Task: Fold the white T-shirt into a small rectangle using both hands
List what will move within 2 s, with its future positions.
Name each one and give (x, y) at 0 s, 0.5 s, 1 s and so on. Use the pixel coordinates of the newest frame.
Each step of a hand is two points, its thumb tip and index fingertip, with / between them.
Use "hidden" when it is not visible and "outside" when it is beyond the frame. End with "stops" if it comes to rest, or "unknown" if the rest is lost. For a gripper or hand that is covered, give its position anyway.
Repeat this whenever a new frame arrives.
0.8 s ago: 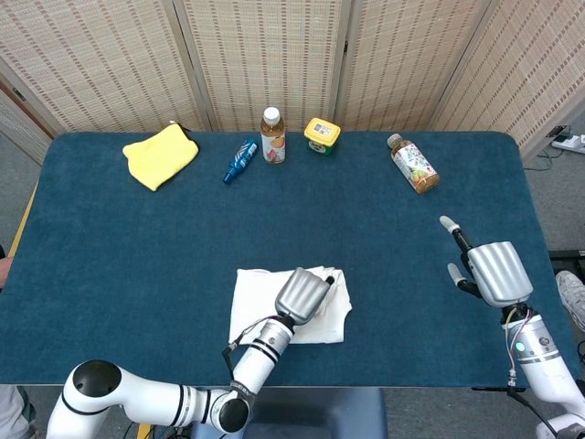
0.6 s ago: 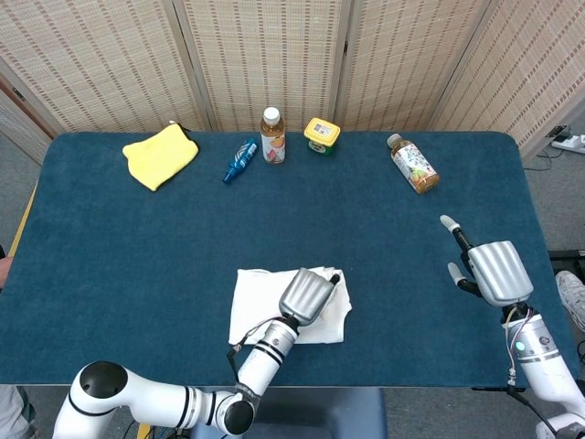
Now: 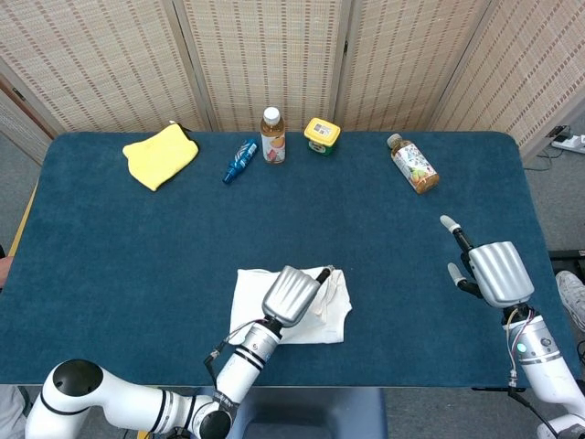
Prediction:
left robot hand: (332, 268)/(314, 276) (314, 257)/(301, 268) (337, 283)/(323, 289) (358, 316)/(340, 320) (315, 270)/(290, 279)
right robot hand: (451, 265)/(442, 218) (452, 267)/(445, 219) (454, 266)/(448, 219) (457, 266)/(451, 219) (463, 264)/(458, 216)

